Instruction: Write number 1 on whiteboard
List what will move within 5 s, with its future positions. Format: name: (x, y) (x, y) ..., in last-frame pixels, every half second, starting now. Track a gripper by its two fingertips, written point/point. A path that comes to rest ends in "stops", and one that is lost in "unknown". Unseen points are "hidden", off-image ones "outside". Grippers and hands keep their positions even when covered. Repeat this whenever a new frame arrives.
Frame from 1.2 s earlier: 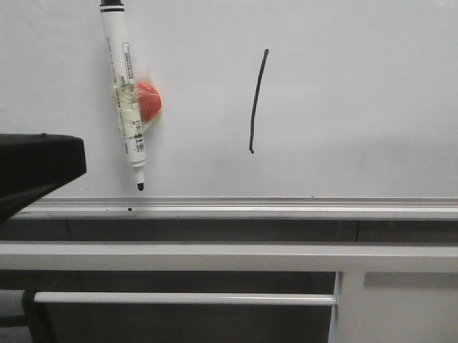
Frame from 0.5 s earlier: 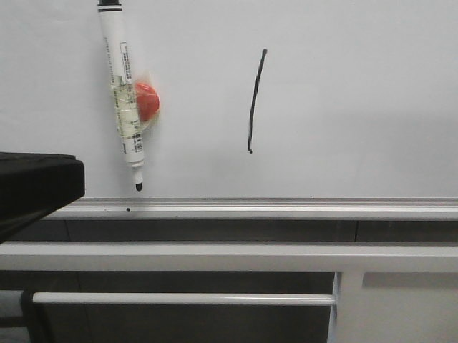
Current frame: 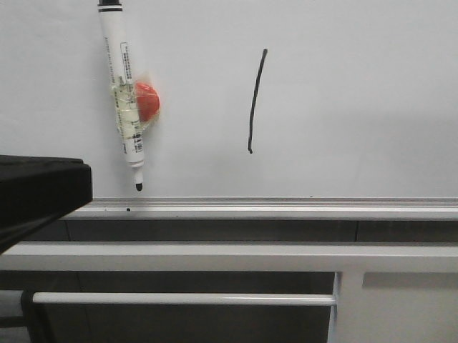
black robot gripper: (91, 184)/(82, 175) (95, 194)/(87, 185) outside outside outside outside outside outside outside outside outside

